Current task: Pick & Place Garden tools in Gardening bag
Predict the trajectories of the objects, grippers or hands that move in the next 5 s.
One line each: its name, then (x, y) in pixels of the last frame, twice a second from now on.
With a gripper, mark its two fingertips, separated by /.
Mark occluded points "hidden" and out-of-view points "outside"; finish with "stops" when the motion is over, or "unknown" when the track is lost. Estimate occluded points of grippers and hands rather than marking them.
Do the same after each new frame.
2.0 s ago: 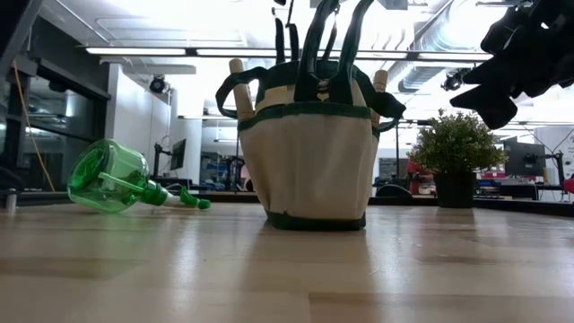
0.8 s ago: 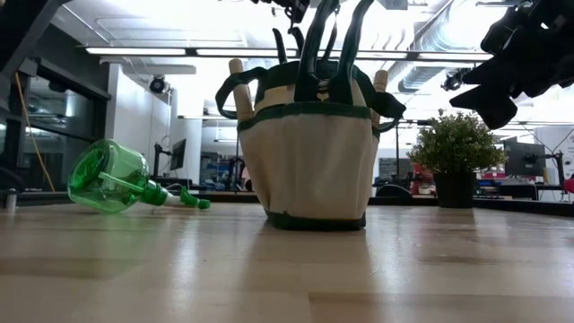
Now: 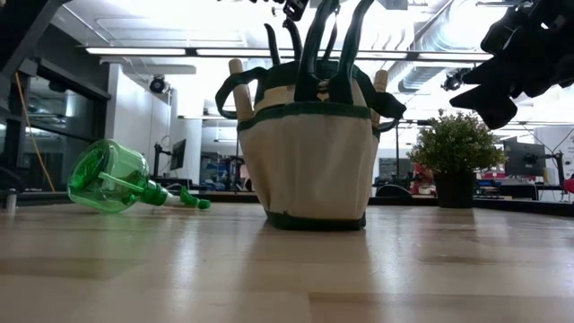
dark-handled garden snips: (287, 68) (290, 68) (293, 79) (296, 91) hidden hidden hidden hidden hidden hidden hidden
robot's left gripper: outside outside outside outside (309, 11)/(309, 11) (309, 11)/(309, 11) (309, 32)/(309, 32) (314, 38)/(314, 38) (316, 52)/(316, 52) (313, 60)/(313, 60) (305, 50)/(305, 50)

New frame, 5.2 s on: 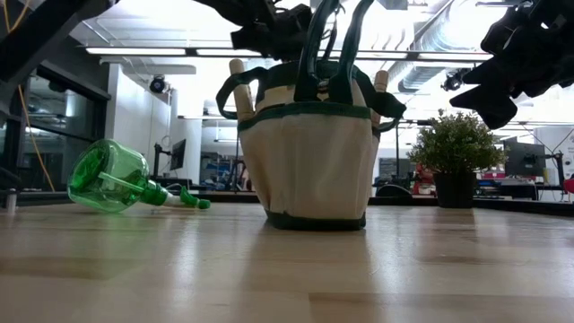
robot's left gripper: (314, 44)/(314, 44) (323, 66)/(323, 66) (321, 60)/(321, 60) (316, 73)/(316, 73) (319, 67)/(319, 67) (321, 64)/(320, 61) (324, 66)/(319, 51) (313, 57)/(310, 49) (302, 66)/(302, 65) (285, 99)/(285, 99) (298, 95)/(298, 95)

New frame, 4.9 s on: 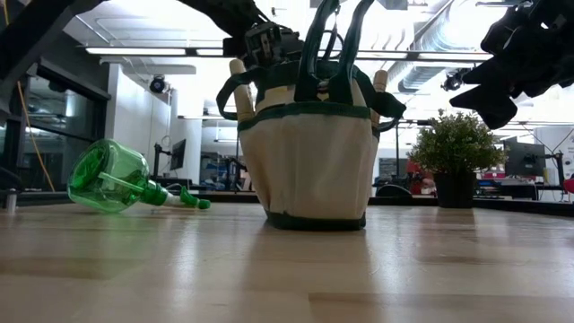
robot's left gripper: (295, 101)/(295, 101) (295, 84)/(295, 84) (288, 82)/(288, 82) (294, 92)/(294, 92) (291, 100)/(291, 100) (298, 85)/(298, 85) (303, 97)/(303, 97) (301, 53)/(301, 53) (324, 38)/(324, 38) (337, 23)/(337, 23) (339, 16)/(339, 16)

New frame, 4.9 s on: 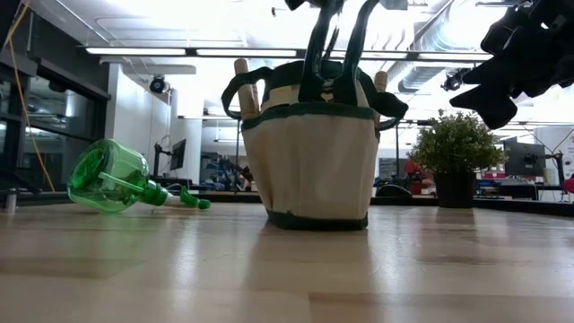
green-handled pruning shears: (334, 72) (333, 70) (334, 71) (336, 73) (337, 84) (329, 105) (330, 102) stops
robot's left gripper: (337, 15)/(337, 15) (340, 7)/(340, 7) (342, 22)/(342, 22) outside (367, 82)/(367, 82) (361, 88)/(361, 88) outside (278, 3)/(278, 3) (286, 4)/(286, 4) outside outside

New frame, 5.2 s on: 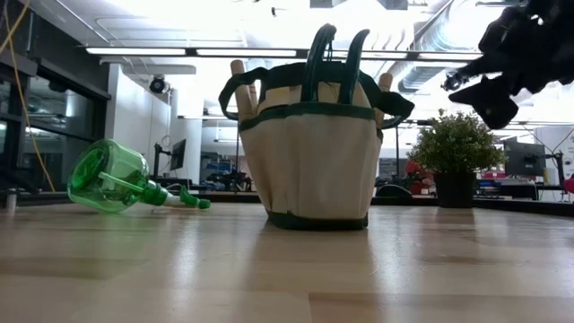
robot's left gripper: outside outside outside (160, 10)/(160, 10) (179, 91)/(179, 90) (171, 152)/(185, 141) (157, 167)/(172, 159) (149, 185)/(164, 182) (137, 192)/(152, 188) (146, 195)/(161, 190) (149, 194)/(163, 189)
robot's right gripper: (459, 77)/(449, 99) (453, 68)/(457, 98) (509, 112)/(536, 117) (544, 135)/outside (546, 135)/outside (540, 136)/(570, 133) (533, 137)/(559, 134) (531, 137)/(554, 135) (528, 137)/(549, 135) (452, 118)/(459, 118) (461, 90)/(468, 94)

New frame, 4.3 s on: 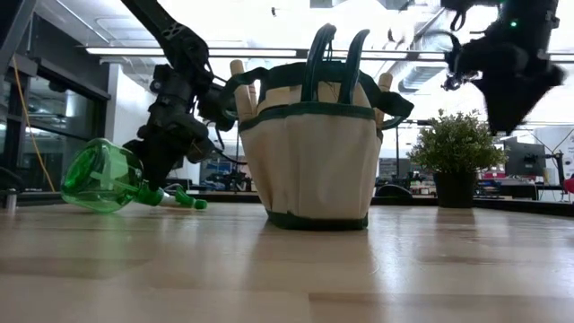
green spray bottle: (120, 179) (118, 179) (116, 179) (108, 179) (106, 180) (118, 168) (137, 140) (148, 123) (156, 111) (191, 62) (242, 18)
robot's left gripper: (141, 193)/(156, 189) (148, 195)/(163, 190) (151, 195)/(161, 191) (135, 210)/(144, 207) (130, 210)/(135, 210) (149, 195)/(152, 193) (175, 152)/(178, 149) (177, 140)/(180, 136) (185, 129)/(189, 125) (225, 64)/(225, 54) outside
robot's right gripper: (495, 135)/(507, 135) (449, 94)/(456, 95) (464, 89)/(470, 97) (464, 95)/(469, 102) (504, 121)/(502, 129) (532, 128)/(526, 139) (532, 127)/(526, 139) (517, 128)/(515, 139) (542, 147)/(535, 161) stops

